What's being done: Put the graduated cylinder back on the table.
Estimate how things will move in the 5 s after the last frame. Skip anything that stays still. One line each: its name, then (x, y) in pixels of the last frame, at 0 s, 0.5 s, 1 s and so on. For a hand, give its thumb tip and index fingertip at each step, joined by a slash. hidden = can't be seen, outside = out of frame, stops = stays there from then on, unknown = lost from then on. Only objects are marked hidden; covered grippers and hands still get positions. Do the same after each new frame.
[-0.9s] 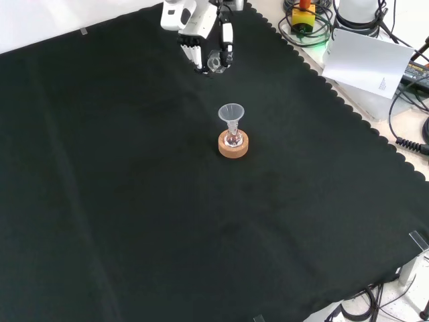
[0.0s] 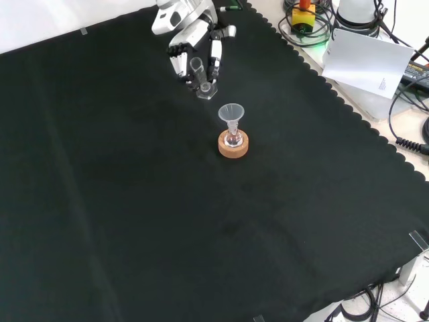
clear graduated cylinder: (202, 79) (193, 95) (181, 107) (171, 113) (169, 116) (167, 119) (167, 120) (166, 122) stops
five-fingered robot hand: (213, 80)/(194, 86) (203, 98)/(184, 102) (191, 111)/(171, 114) (182, 116)/(161, 119) (180, 119)/(159, 123) (178, 122)/(158, 126) (177, 124)/(158, 127) (177, 125)/(155, 128) (179, 123)/(146, 126) (178, 116)/(135, 116) (178, 97)/(130, 93)

